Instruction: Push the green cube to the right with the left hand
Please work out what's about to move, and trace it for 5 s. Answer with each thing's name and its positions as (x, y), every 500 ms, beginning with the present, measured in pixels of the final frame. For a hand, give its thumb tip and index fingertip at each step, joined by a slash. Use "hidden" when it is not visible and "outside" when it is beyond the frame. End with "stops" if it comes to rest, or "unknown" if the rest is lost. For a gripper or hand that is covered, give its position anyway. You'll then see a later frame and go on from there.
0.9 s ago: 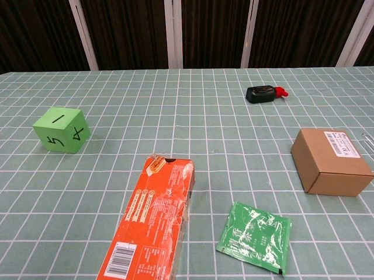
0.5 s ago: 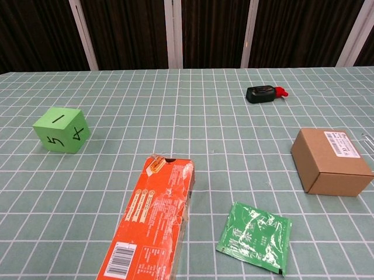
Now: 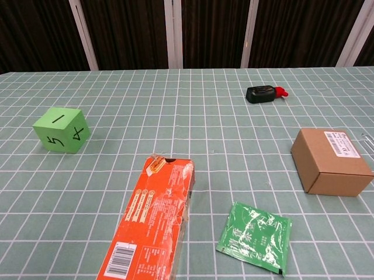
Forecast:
green numbered cube: (62, 130) (62, 130) (62, 130) (62, 130) (62, 130) (67, 131) (76, 132) (84, 132) (91, 132) stops
left robot hand: outside outside outside (0, 127)/(26, 121) (7, 133)/(32, 127) (21, 139)/(41, 126) (30, 149)/(56, 139) (49, 155)/(76, 145) (68, 158)/(95, 148) (87, 153)/(111, 142) (102, 146)/(126, 134)

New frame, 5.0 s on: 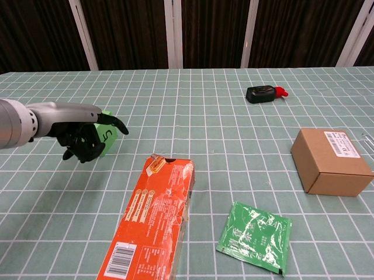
green numbered cube: (91, 132) (91, 132) (91, 132) (91, 132) (91, 132) (91, 132) (101, 132) (114, 132) (124, 131) (127, 130) (127, 129)
left robot hand: (103, 146)/(127, 134) (86, 111)/(112, 96) (56, 95)/(85, 79) (27, 108)/(58, 92) (28, 131)/(58, 115) (36, 143)/(63, 127) (51, 151)/(80, 135) (70, 155)/(100, 138) (91, 153)/(120, 136) (106, 151)/(133, 132) (75, 152)/(110, 121)

